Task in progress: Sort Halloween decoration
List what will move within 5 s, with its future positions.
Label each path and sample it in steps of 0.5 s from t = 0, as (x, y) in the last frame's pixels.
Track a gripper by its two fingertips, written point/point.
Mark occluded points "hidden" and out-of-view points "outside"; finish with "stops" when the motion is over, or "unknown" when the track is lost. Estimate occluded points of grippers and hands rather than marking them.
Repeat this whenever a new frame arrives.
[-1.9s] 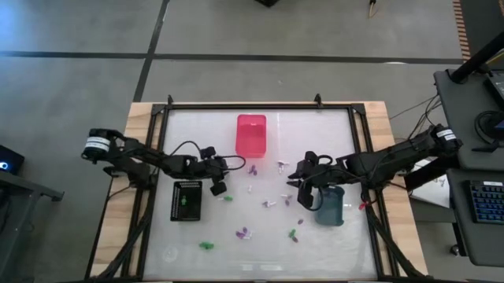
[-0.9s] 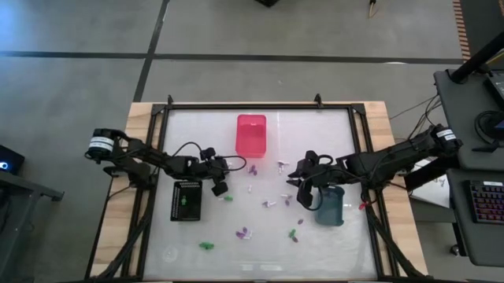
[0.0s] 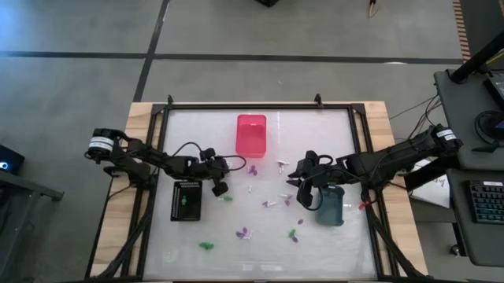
robot's left gripper: (227, 171)/(227, 171) (227, 172)/(227, 172) (234, 168)/(234, 168) (244, 139)/(244, 139) (249, 135)/(249, 135) (248, 133)/(249, 137) (249, 132)/(250, 137) (247, 148)/(248, 153) (235, 160)/(236, 166) stops
robot's right gripper: (287, 181)/(288, 177) (287, 181)/(288, 177) (287, 181)/(288, 177) (286, 181)/(287, 177) (286, 181)/(287, 177) (286, 181)/(287, 177) (286, 179)/(287, 175) (286, 179)/(288, 176) (290, 186)/(292, 184) (287, 197)/(290, 194) (288, 203)/(290, 200)

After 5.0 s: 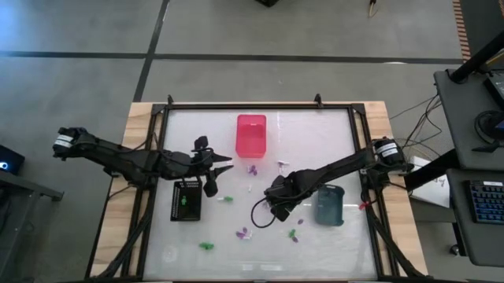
robot's right gripper: (288, 203)/(290, 200) (287, 203)/(289, 200) (286, 202)/(288, 200) (285, 202)/(288, 199) (285, 203)/(287, 200) (286, 201)/(286, 201) (283, 205)/(283, 205) (317, 194)/(317, 194) (335, 196)/(335, 196) stops

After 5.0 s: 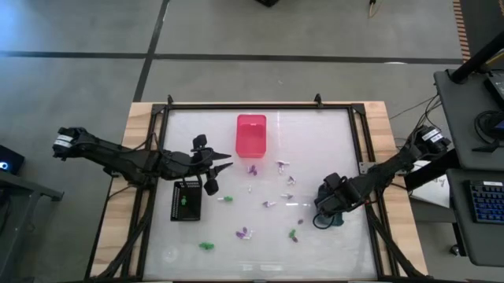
robot's left gripper: (231, 157)/(233, 162) (231, 157)/(233, 162) (236, 162)/(237, 167) (239, 171)/(241, 174) (241, 180)/(244, 183) (243, 183)/(247, 186) (246, 182)/(250, 186) (247, 184)/(251, 187) (247, 183)/(252, 187) (248, 185)/(252, 189) (250, 187)/(250, 187)
robot's right gripper: (333, 199)/(335, 197) (331, 200)/(336, 197) (319, 199)/(322, 196) (307, 191)/(309, 187) stops

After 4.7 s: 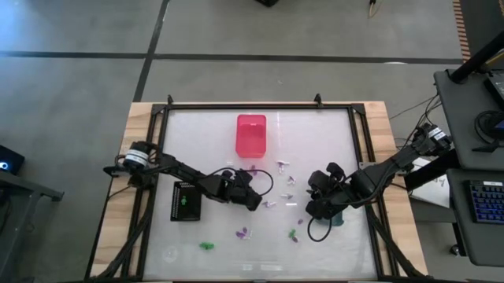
robot's left gripper: (249, 186)/(250, 187) (251, 188)/(251, 188) (247, 174)/(247, 174) (247, 142)/(247, 142) (253, 128)/(253, 128) (254, 128)/(254, 128) (253, 124)/(253, 126) (253, 123)/(254, 126) (255, 133)/(256, 137) (241, 155)/(241, 159) (233, 167)/(234, 171)
robot's right gripper: (308, 190)/(310, 186) (308, 190)/(310, 186) (304, 187)/(306, 183) (299, 183)/(302, 178) (299, 181)/(302, 177) (300, 181)/(302, 177) (300, 181)/(302, 177) (298, 180)/(300, 176) (292, 178)/(294, 174) (290, 185)/(291, 181) (292, 197)/(291, 193)

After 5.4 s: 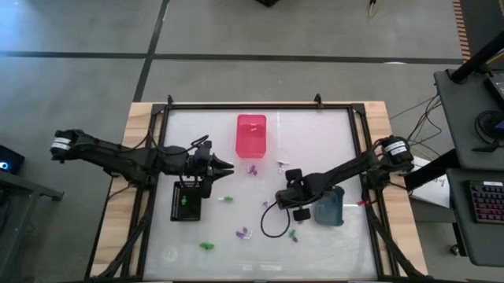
robot's left gripper: (234, 168)/(234, 171) (234, 168)/(234, 171) (234, 168)/(234, 171) (234, 168)/(234, 172) (234, 168)/(234, 172) (234, 169)/(234, 172) (235, 171)/(235, 174) (237, 191)/(237, 195) (227, 212)/(226, 215) (214, 238)/(213, 242) (213, 248)/(212, 252)
robot's right gripper: (291, 197)/(291, 193) (292, 196)/(292, 196) (294, 213)/(294, 213) (321, 219)/(321, 219) (332, 203)/(332, 203) (328, 203)/(328, 202) (325, 206)/(327, 200) (312, 204)/(314, 198) (308, 201)/(310, 195) stops

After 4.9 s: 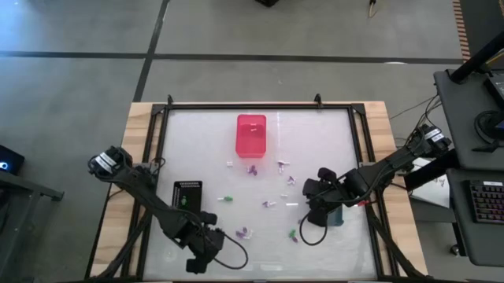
robot's left gripper: (213, 246)/(212, 250) (211, 244)/(210, 248) (211, 243)/(211, 247) (211, 242)/(211, 252) (212, 246)/(211, 256) (212, 248)/(211, 252) (212, 250)/(212, 250) (209, 238)/(209, 238) (198, 210)/(198, 210) (194, 198)/(194, 198) (191, 194)/(191, 195)

